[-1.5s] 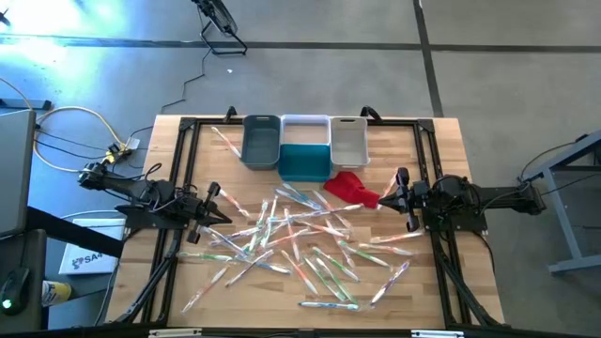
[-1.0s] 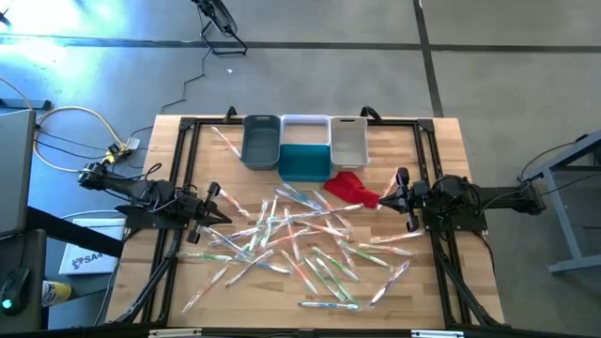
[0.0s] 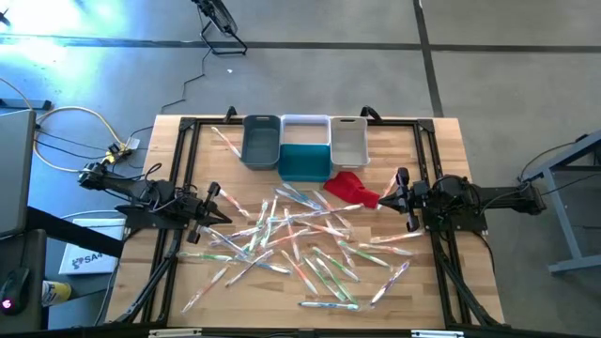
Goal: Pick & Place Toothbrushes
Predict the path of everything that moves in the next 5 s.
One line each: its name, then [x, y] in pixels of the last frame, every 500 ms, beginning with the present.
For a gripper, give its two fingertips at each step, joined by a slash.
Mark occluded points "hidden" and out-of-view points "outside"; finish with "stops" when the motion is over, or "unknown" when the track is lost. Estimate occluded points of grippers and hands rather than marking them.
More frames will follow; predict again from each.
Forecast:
robot's left gripper: [232, 224]/[232, 224] [232, 224]/[232, 224] [232, 224]/[232, 224] [232, 224]/[232, 224] [232, 224]/[232, 224] [232, 224]/[232, 224] [232, 224]/[232, 224] [232, 224]/[232, 224] [232, 220]/[232, 220] [236, 200]/[236, 200] [233, 180]/[233, 180]
robot's right gripper: [378, 201]/[378, 201] [378, 201]/[378, 201] [378, 201]/[378, 201] [378, 201]/[378, 201] [378, 201]/[378, 201] [378, 188]/[378, 187] [380, 176]/[380, 175] [380, 175]/[380, 175] [380, 176]/[380, 175] [380, 183]/[380, 182] [380, 185]/[380, 185]

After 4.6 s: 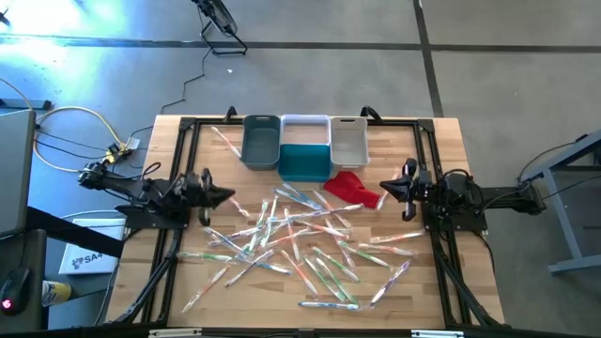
robot's left gripper: [235, 189]/[235, 189] [232, 179]/[232, 179] [233, 184]/[233, 184] [239, 184]/[239, 184] [234, 171]/[234, 171] stops
robot's right gripper: [380, 183]/[380, 183] [380, 186]/[380, 186] [383, 184]/[383, 184] [385, 180]/[385, 180] [382, 164]/[382, 164] [379, 145]/[379, 145] [386, 147]/[386, 146] [394, 165]/[394, 165] [388, 168]/[389, 168] [391, 172]/[391, 172] [390, 176]/[398, 174]

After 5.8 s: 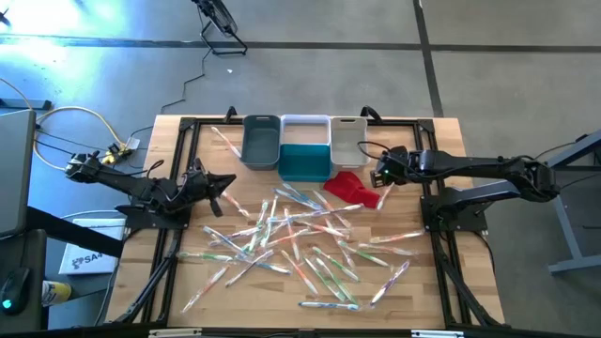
wrapped orange toothbrush: [389, 189] [389, 189] [388, 189] [388, 189] [387, 190] [387, 191] [387, 192] [386, 188] [378, 166] [365, 134] [354, 123]
robot's right gripper: [384, 175]/[392, 174] [384, 171]/[392, 170] [384, 173]/[392, 173] [384, 185]/[392, 186] [386, 190]/[394, 190] [388, 192]/[392, 192] [390, 194]/[391, 194] [388, 185]/[388, 185] [379, 165]/[379, 165] [360, 135]/[361, 135] [351, 125]/[351, 124]

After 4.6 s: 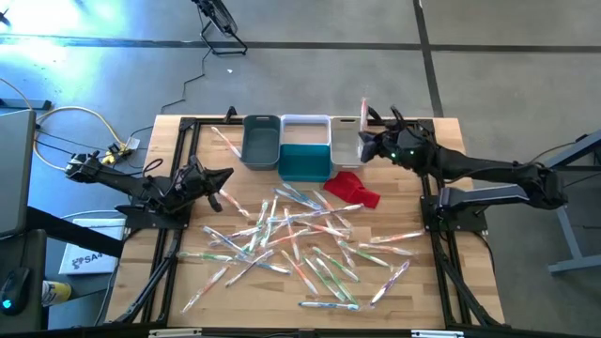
wrapped orange toothbrush: [362, 128] [352, 122] [342, 119] [346, 132] [350, 137] stops
robot's right gripper: [359, 130]/[360, 130] [350, 124]/[350, 124] [341, 123]/[341, 123] [346, 137]/[347, 137] [348, 141]/[349, 141] [352, 144]/[353, 144] [352, 142]/[355, 141] [350, 139]/[354, 137] [350, 140]/[350, 140] [346, 143]/[346, 143] [343, 145]/[343, 145]

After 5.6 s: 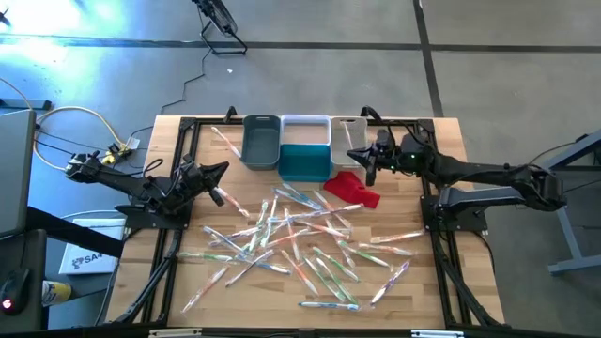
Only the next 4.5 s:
robot's left gripper: [229, 163]/[229, 163] [229, 163]/[229, 163] [231, 164]/[231, 164] [233, 162]/[233, 162] [227, 152]/[227, 152] [224, 151]/[224, 151] [225, 139]/[225, 139] [224, 129]/[224, 129] [225, 114]/[225, 114] [226, 115]/[226, 115]
robot's right gripper: [347, 152]/[347, 152] [346, 155]/[346, 155] [345, 160]/[345, 160] [345, 159]/[345, 159] [347, 159]/[347, 159] [352, 166]/[352, 166] [353, 165]/[353, 165] [353, 161]/[353, 161] stops

